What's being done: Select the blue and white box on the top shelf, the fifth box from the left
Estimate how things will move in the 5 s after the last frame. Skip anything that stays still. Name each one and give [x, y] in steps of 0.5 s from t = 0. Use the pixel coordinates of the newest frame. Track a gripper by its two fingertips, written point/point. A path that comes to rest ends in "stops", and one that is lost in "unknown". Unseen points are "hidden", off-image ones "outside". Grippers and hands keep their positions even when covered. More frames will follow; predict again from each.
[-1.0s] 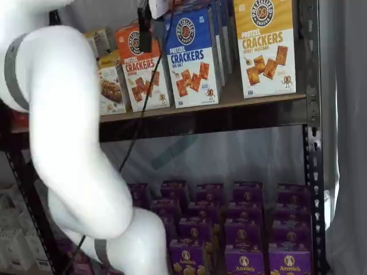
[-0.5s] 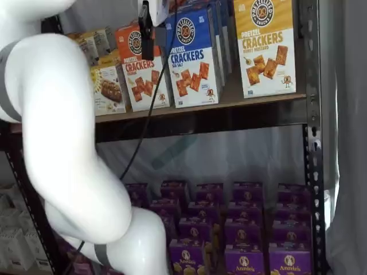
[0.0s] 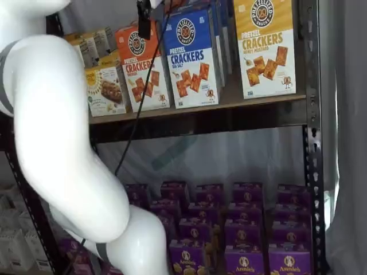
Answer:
blue and white cracker box: [192, 57] [192, 57] [192, 57] [192, 57] [192, 57] [191, 58] [190, 58] [190, 58] [189, 58] [189, 58] [185, 60]
robot gripper: [144, 39]/[158, 26] [156, 36]/[167, 23] [167, 32]/[176, 20] [175, 32]/[184, 20] [180, 36]/[187, 24] [182, 38]/[188, 27] [181, 42]/[185, 33] [180, 42]/[185, 34] [180, 42]/[185, 34] [180, 42]/[185, 34] [176, 42]/[181, 34]

